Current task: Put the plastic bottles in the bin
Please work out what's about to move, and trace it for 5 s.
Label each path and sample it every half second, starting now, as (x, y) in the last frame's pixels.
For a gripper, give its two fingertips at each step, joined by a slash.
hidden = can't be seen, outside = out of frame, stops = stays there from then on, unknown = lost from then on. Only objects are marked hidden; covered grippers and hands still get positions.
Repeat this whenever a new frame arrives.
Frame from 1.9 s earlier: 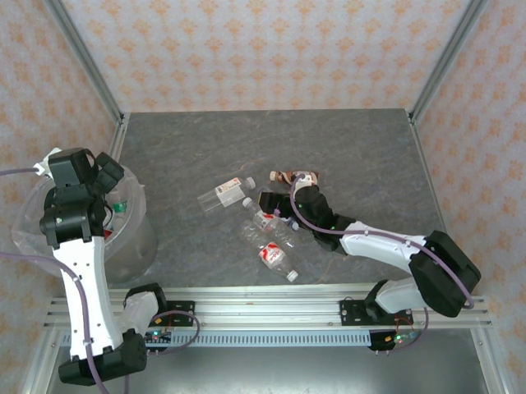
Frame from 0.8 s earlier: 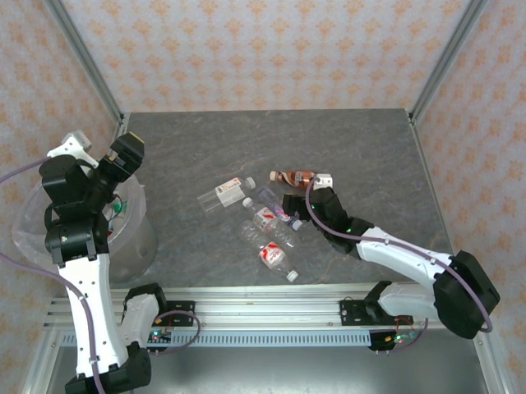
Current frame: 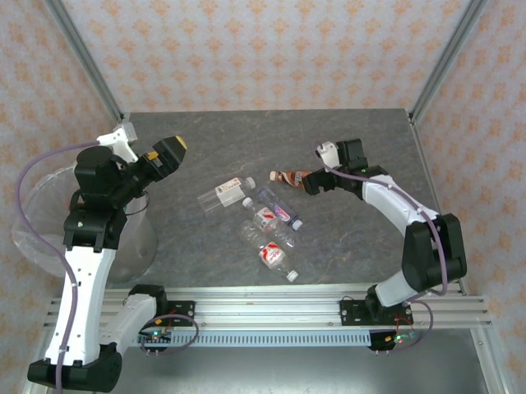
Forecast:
brown coffee bottle: (296, 178) (296, 178) (296, 179) (296, 181) (299, 183) (302, 177) (302, 174) (299, 171) (285, 174) (273, 176) (261, 177)
robot's left gripper: (160, 153)/(181, 141) (171, 153)/(194, 143) (167, 156)/(192, 146) (164, 158)/(190, 148) (163, 158)/(190, 148) (169, 157)/(195, 147) (188, 157)/(212, 147) (217, 161)/(242, 154) (232, 158)/(258, 150) (252, 153)/(270, 148) (255, 153)/(266, 150)
robot's right gripper: (307, 182)/(331, 170) (307, 184)/(323, 166) (306, 193)/(315, 173) (306, 196)/(312, 182) (310, 201)/(317, 189) (311, 198)/(322, 189) (302, 195)/(315, 188) (289, 187)/(301, 186) (268, 194)/(279, 194) (253, 195)/(263, 194) (250, 198)/(260, 195)

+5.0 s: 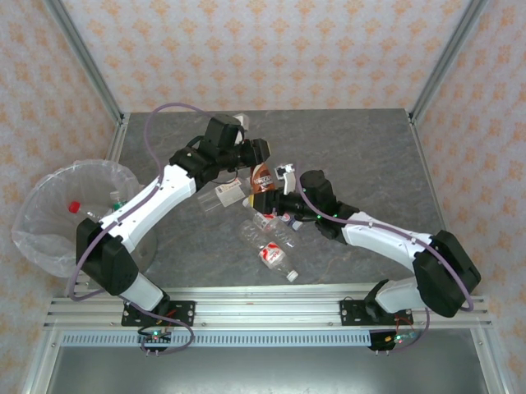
brown coffee bottle: (261, 177) (258, 177) (256, 177) (250, 176) (234, 173) (208, 168) (162, 166) (100, 168) hidden hidden hidden
robot's left gripper: (254, 153)/(266, 150) (256, 153)/(265, 150) (249, 152)/(259, 150) (238, 150)/(247, 147) (215, 147)/(225, 143) (190, 141)/(201, 139) (145, 135)/(158, 131) (62, 146)/(77, 137) (30, 175)/(44, 164) (34, 204)/(45, 192) (41, 221)/(69, 191)
robot's right gripper: (250, 198)/(260, 195) (250, 198)/(259, 195) (250, 196)/(269, 188) (261, 193)/(284, 185) (272, 182)/(299, 179) stops

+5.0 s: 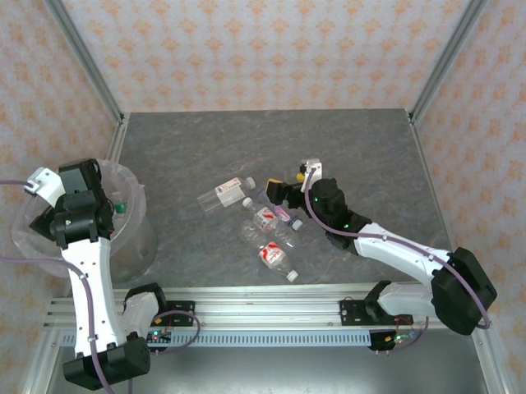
robot's left gripper: (41, 221)/(69, 191) (55, 209)/(84, 179) (83, 188)/(108, 160) (117, 163)/(142, 143) (184, 155)/(217, 152) (212, 163)/(242, 172) (218, 171)/(243, 187) (211, 177)/(233, 193) (217, 189)/(236, 204) (221, 188)/(239, 200) (224, 188)/(238, 197)
robot's right gripper: (271, 180)/(297, 176) (271, 181)/(297, 176) (272, 181)/(298, 176) (272, 180)/(299, 176) (278, 179)/(305, 177) (283, 182)/(311, 181) (286, 185)/(315, 184) (289, 187)/(318, 186) stops

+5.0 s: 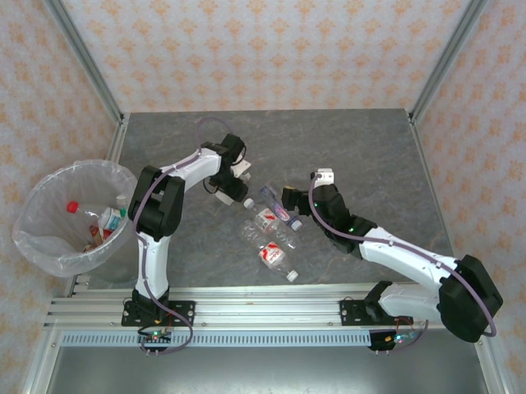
clear square bottle with white label: (228, 193) (227, 189) (225, 185) (223, 178) (219, 171) (213, 162) (198, 155) (160, 152) (105, 151) (69, 167) (53, 195)
robot's left gripper: (224, 188)/(238, 197) (222, 183)/(237, 191) (220, 177)/(236, 184) (217, 172)/(234, 178) (219, 164)/(237, 169) (214, 155)/(232, 159) (192, 150)/(213, 152) (146, 143)/(171, 138) (91, 150)/(118, 138) (57, 174)/(82, 157) (45, 204)/(64, 183)
robot's right gripper: (289, 188)/(318, 187) (290, 187)/(318, 187) (292, 187)/(320, 186) (289, 189)/(317, 185) (283, 194)/(310, 188) (270, 197)/(295, 187) (263, 200)/(285, 188) (261, 199)/(283, 187) stops

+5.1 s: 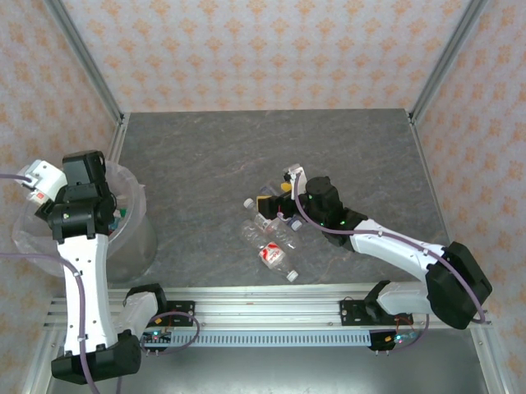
clear square bottle with white label: (51, 201) hidden hidden hidden hidden hidden hidden hidden hidden hidden (99, 231)
bluish bottle with purple label: (279, 207) (279, 207) (279, 207) (279, 207) (279, 207) (279, 207) (287, 205) (295, 206) (304, 207) (306, 202) (301, 187)
robot's left gripper: (44, 208)/(62, 186) (57, 214)/(81, 181) (94, 189)/(119, 162) (120, 172)/(145, 153) (148, 161)/(172, 151) (156, 161)/(180, 153) (156, 162)/(181, 155) (156, 163)/(181, 155) (157, 163)/(182, 154) (167, 163)/(191, 155) (202, 161)/(228, 157)
robot's right gripper: (259, 198)/(281, 186) (259, 199)/(281, 187) (259, 197)/(282, 187) (278, 209)/(304, 203) (286, 212)/(308, 212) (276, 203)/(296, 202) (281, 203)/(300, 202) (288, 207)/(308, 205) (294, 217)/(314, 216) (300, 212)/(315, 211) (299, 198)/(314, 197)

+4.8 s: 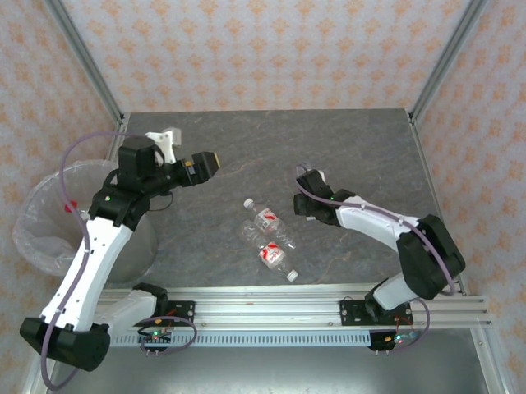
bluish bottle with purple label: (306, 194) (295, 178) (276, 176) (265, 175) (263, 174) (260, 174) (257, 172) (250, 171) (222, 166) (180, 164) hidden
robot's left gripper: (191, 164)/(215, 159) (213, 160)/(240, 156) (228, 160)/(254, 156) (246, 161)/(271, 158) (251, 156)/(267, 153) (252, 155)/(266, 154) (247, 154)/(261, 152) (242, 152)/(255, 150) (208, 142)/(223, 138) (160, 143)/(178, 139) (86, 141)/(108, 133)
robot's right gripper: (301, 203)/(316, 202) (286, 193)/(300, 191) (266, 193)/(278, 190) (254, 193)/(264, 190) (250, 193)/(260, 190) (250, 193)/(261, 189) (252, 195)/(273, 186) (258, 199)/(280, 188) (268, 198)/(293, 189) (278, 186)/(307, 183) (282, 182)/(311, 181)

